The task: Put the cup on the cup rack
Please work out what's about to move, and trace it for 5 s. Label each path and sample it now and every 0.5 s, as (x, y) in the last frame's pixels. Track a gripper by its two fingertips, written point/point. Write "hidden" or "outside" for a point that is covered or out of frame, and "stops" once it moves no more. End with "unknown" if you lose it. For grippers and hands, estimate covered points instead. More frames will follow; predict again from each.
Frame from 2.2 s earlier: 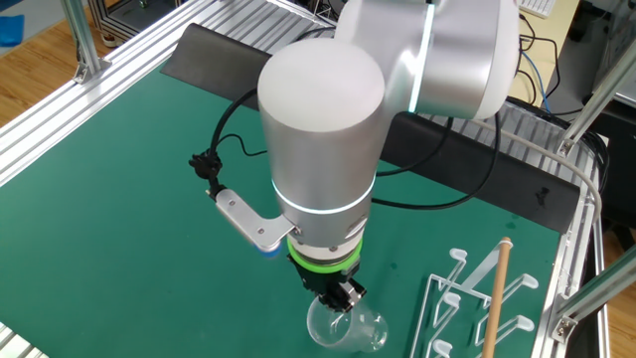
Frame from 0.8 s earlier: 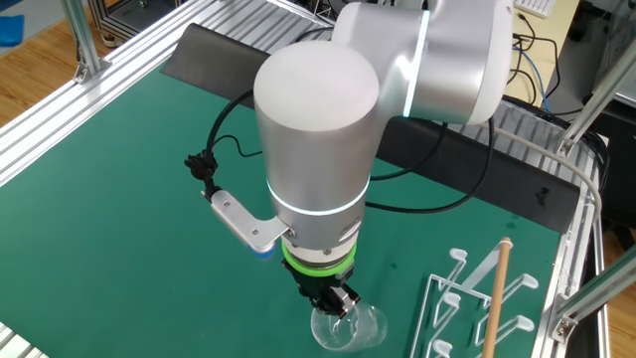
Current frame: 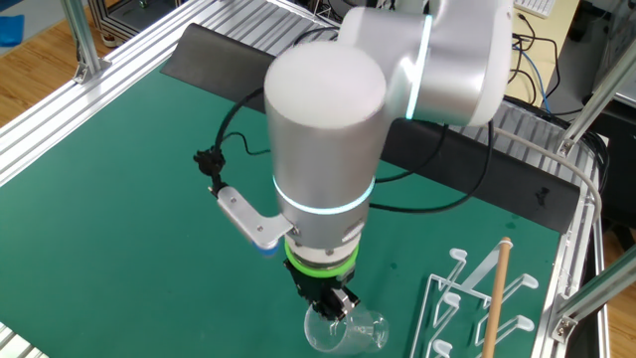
clear stemmed glass cup: (345, 329) (346, 328) (338, 330) (325, 330) (321, 327) (318, 318) (315, 307) (314, 298) (312, 288) (312, 277) (311, 266)
gripper: (324, 317)/(317, 310) (328, 321)/(311, 303) (316, 321)/(299, 304) (307, 317)/(290, 300) (306, 321)/(289, 303) (318, 321)/(302, 303) (339, 317)/(324, 299) (345, 312)/(330, 293) (344, 311)/(330, 293) (341, 310)/(327, 291) (333, 293)/(317, 276)

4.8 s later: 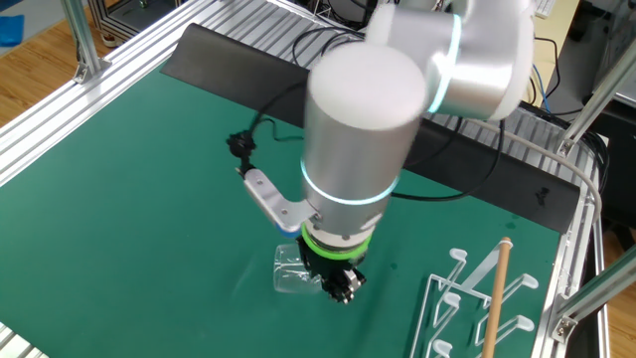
clear stemmed glass cup: (311, 270) (311, 260) (310, 254) stops
gripper: (333, 296)/(318, 278) (332, 296)/(316, 279) (331, 296)/(317, 280) (329, 290)/(321, 281) (329, 288)/(321, 280) (329, 291)/(320, 283) (328, 278)/(319, 270) (322, 261)/(314, 253) (328, 246)/(321, 238) (343, 239)/(337, 230) (352, 243)/(342, 225)

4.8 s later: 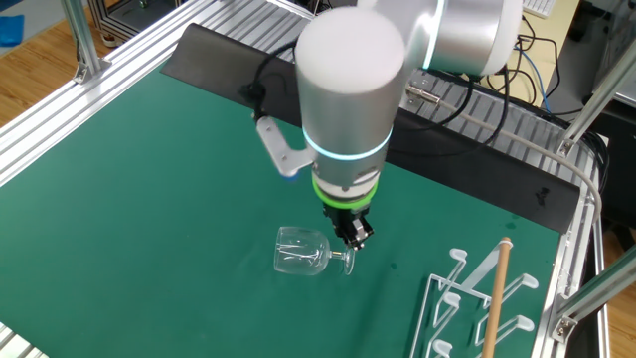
gripper: (348, 240)/(340, 227) (354, 243)/(346, 225) (354, 247)/(348, 229) (353, 252)/(348, 235) (348, 256)/(345, 245) (345, 257)/(343, 248) (344, 262)/(341, 253) (339, 261)/(337, 252) (338, 266)/(333, 249) (336, 265)/(330, 248) (332, 265)/(328, 256)

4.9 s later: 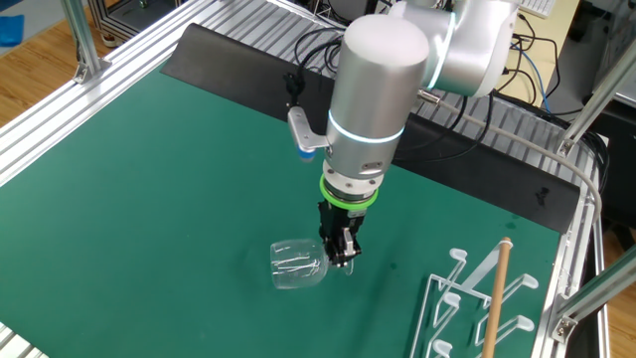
clear stemmed glass cup: (308, 263) (306, 260) (310, 258) (313, 253) (329, 255) (341, 256) (357, 251) (366, 241) (375, 237) (387, 232) (398, 227)
gripper: (333, 266)/(329, 255) (331, 262)/(329, 257) (335, 257)/(333, 253) (342, 251)/(341, 247) (358, 246)/(356, 242) (370, 247)/(368, 243) (387, 241)/(384, 237) (395, 231)/(392, 226) (407, 227)/(405, 222) (417, 218)/(415, 214) (427, 214)/(424, 210)

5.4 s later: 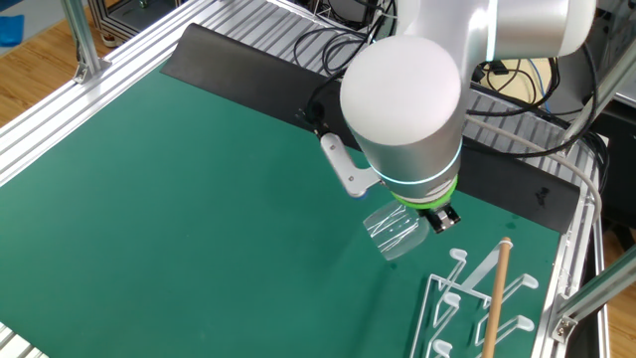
clear stemmed glass cup: (404, 225) (419, 220) (429, 211) (436, 207) (442, 205) (444, 204) (443, 205) (444, 205) (445, 203) stops
gripper: (435, 210)/(432, 206) (450, 203)/(447, 198) (461, 193)/(458, 189) (466, 192)/(463, 188) (473, 187)/(470, 183) stops

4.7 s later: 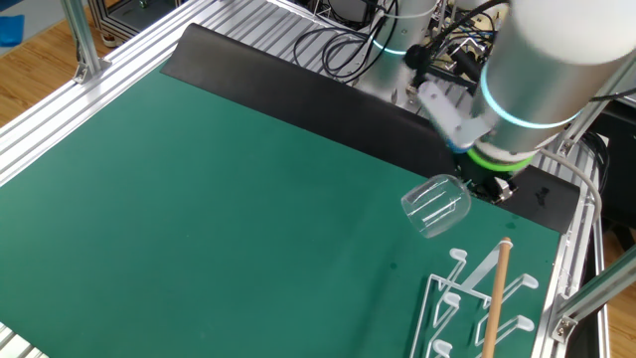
clear stemmed glass cup: (446, 201) (446, 200) (446, 195) (446, 195) (454, 196) (470, 193) (478, 194) (485, 192) (489, 193) stops
gripper: (472, 187)/(469, 183) (472, 188)/(469, 184) (471, 188)/(468, 184) (473, 189)/(469, 185) (485, 187)/(482, 183) (497, 182)/(494, 178) (504, 180)/(501, 175) (514, 175)/(511, 171) (517, 174)/(514, 170) (519, 178)/(516, 174) (522, 177)/(518, 173)

